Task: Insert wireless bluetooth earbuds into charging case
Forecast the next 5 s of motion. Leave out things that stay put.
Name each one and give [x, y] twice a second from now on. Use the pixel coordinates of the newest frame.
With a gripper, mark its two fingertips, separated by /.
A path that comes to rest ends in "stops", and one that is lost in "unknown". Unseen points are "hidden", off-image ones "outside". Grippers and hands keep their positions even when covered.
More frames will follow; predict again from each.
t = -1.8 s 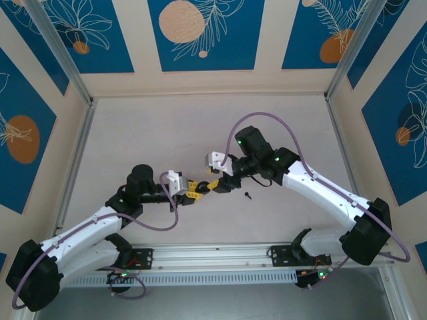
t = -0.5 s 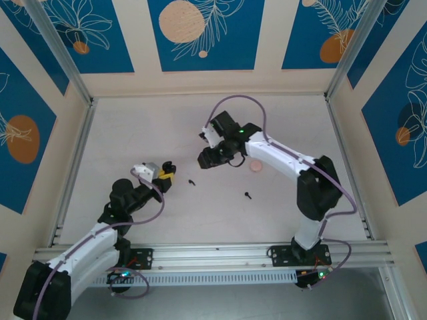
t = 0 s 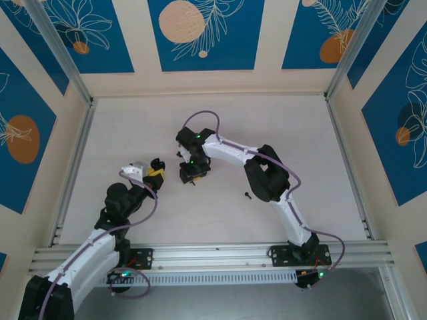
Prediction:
black charging case: [157, 165] [156, 165] [156, 165] [158, 166] [167, 173] [191, 179] [203, 177] [208, 174] [208, 173] [207, 171] [202, 173]
black earbud: [191, 182] [191, 182] [191, 182] [195, 183] [210, 189] hidden hidden hidden hidden hidden hidden
robot's left gripper: [158, 168]/[161, 168] [157, 168]/[160, 169] [157, 168]/[160, 169] [159, 169]/[161, 170] [167, 175]/[169, 176] [193, 183]/[194, 185] [207, 182]/[208, 184] [210, 177]/[211, 180] [210, 176]/[211, 179] [209, 174]/[210, 177] [201, 176]/[203, 178]
robot's right gripper: [189, 179]/[196, 176] [188, 178]/[195, 175] [189, 179]/[196, 176] [194, 179]/[197, 177] [209, 183]/[213, 182] [220, 168]/[224, 167] [219, 163]/[223, 162] [214, 162]/[218, 161] [211, 164]/[214, 162] [211, 163]/[214, 161] [219, 164]/[222, 163]

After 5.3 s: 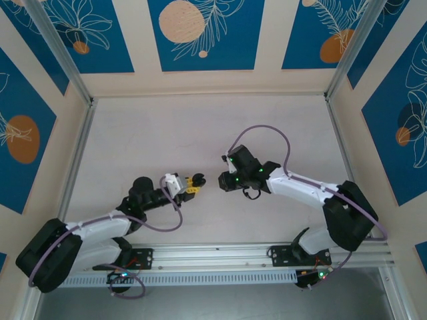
black charging case: [198, 180] [196, 185] [195, 188] [195, 189] [195, 189] [195, 190] [195, 190] [195, 190] [199, 190] [201, 187] [202, 183]
black earbud: hidden hidden [231, 198] [231, 198] [231, 198] [231, 198] [231, 199] [232, 199] [230, 188] hidden hidden
robot's left gripper: [198, 183]/[199, 186] [195, 189]/[197, 192] [195, 190]/[196, 194] [195, 191]/[196, 194] [195, 191]/[196, 195] [195, 191]/[196, 195] [195, 191]/[196, 195] [195, 191]/[196, 195] [197, 193]/[198, 196] [202, 188]/[203, 191] [202, 186]/[203, 189]
robot's right gripper: [224, 179]/[227, 179] [229, 186]/[232, 186] [231, 192]/[236, 192] [232, 186]/[239, 186] [232, 192]/[240, 193] [232, 194]/[238, 195] [231, 195]/[237, 196] [233, 195]/[236, 196] [231, 180]/[234, 180] [225, 172]/[228, 171] [218, 167]/[221, 166]

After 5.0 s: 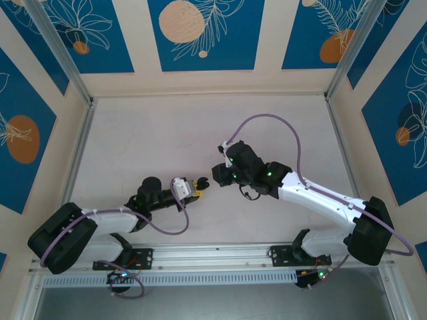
black charging case: [202, 183] [202, 183] [202, 181] [201, 179] [201, 178] [200, 177] [199, 177] stops
robot's left gripper: [202, 186]/[203, 189] [202, 185]/[203, 188] [201, 183]/[203, 186] [201, 181]/[202, 184] [201, 180]/[202, 183] [200, 179]/[201, 182] [200, 179]/[201, 182] stops
robot's right gripper: [218, 167]/[221, 166] [213, 168]/[216, 167] [208, 171]/[211, 170] [205, 172]/[208, 171] [203, 174]/[206, 172] [203, 172]/[207, 171] [203, 173]/[206, 172] [201, 173]/[204, 171] [199, 175]/[205, 172] [199, 173]/[211, 168] [198, 172]/[210, 167]

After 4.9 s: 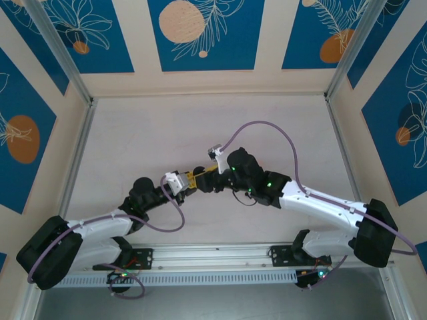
black charging case: [199, 173] [199, 173] [199, 173] [199, 173] [199, 173] [199, 174] [199, 174] [199, 175] [201, 178] [201, 181] [201, 187]
robot's left gripper: [199, 176]/[201, 179] [199, 176]/[201, 179] [199, 176]/[201, 179] [199, 176]/[201, 179] [199, 176]/[201, 179] [199, 176]/[201, 179] [199, 177]/[201, 180] [199, 177]/[200, 180] [199, 177]/[201, 180] [202, 187]/[203, 190] [201, 190]/[202, 193]
robot's right gripper: [198, 173]/[209, 167] [204, 167]/[211, 164] [203, 171]/[207, 170] [203, 174]/[206, 173] [203, 174]/[209, 172] [197, 173]/[207, 169] [197, 173]/[206, 169] [201, 171]/[207, 169] [209, 165]/[216, 164] [238, 178]/[246, 178] [249, 189]/[259, 187]

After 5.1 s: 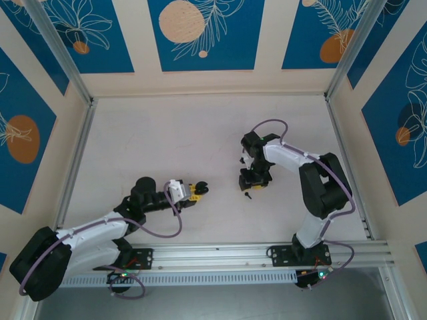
black charging case: [201, 188] [201, 188] [201, 188] [201, 188] [201, 188] [201, 188] [201, 188] [204, 189] [210, 186] [214, 180] [214, 178]
black earbud: [199, 191] [199, 191] [199, 191] [199, 191] [199, 191] [199, 191] [199, 191] [202, 192] [209, 189] [212, 184] [212, 181]
robot's left gripper: [200, 190]/[201, 194] [200, 191]/[201, 194] [200, 190]/[201, 194] [200, 190]/[201, 193] [200, 190]/[201, 193] [200, 190]/[201, 193] [200, 190]/[201, 193] [203, 191]/[204, 195] [211, 188]/[212, 191] [214, 182]/[215, 186] [214, 180]/[216, 183]
robot's right gripper: [249, 189]/[258, 187] [247, 192]/[256, 190] [251, 191]/[259, 189] [250, 187]/[259, 186] [250, 193]/[258, 192] [250, 195]/[257, 194] [251, 194]/[255, 193] [251, 185]/[254, 185] [241, 172]/[244, 173] [228, 171]/[231, 171] [223, 169]/[226, 170]

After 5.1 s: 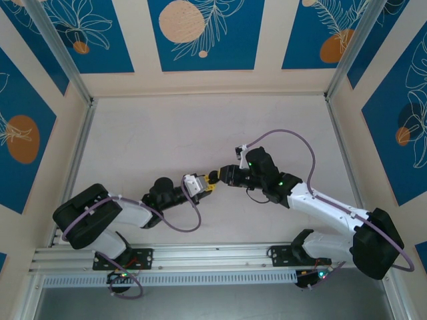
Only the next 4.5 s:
black charging case: [214, 177] [213, 176] [213, 175] [213, 174] [213, 173] [213, 172] [215, 175] [219, 182] stops
black earbud: [212, 181] [211, 179] [211, 179] hidden hidden hidden [213, 179] [217, 185] [219, 187] hidden
robot's left gripper: [214, 180]/[216, 183] [214, 179]/[215, 182] [213, 178]/[215, 181] [213, 177]/[215, 180] [213, 175]/[215, 178] [213, 175]/[215, 178] [215, 177]/[217, 180] [219, 186]/[220, 189] stops
robot's right gripper: [222, 169]/[225, 170] [220, 169]/[223, 170] [218, 168]/[221, 169] [218, 167]/[221, 168] [218, 166]/[221, 167] [214, 165]/[223, 166] [221, 163]/[230, 163] [227, 163]/[234, 161] [223, 170]/[229, 168] [221, 176]/[225, 174]

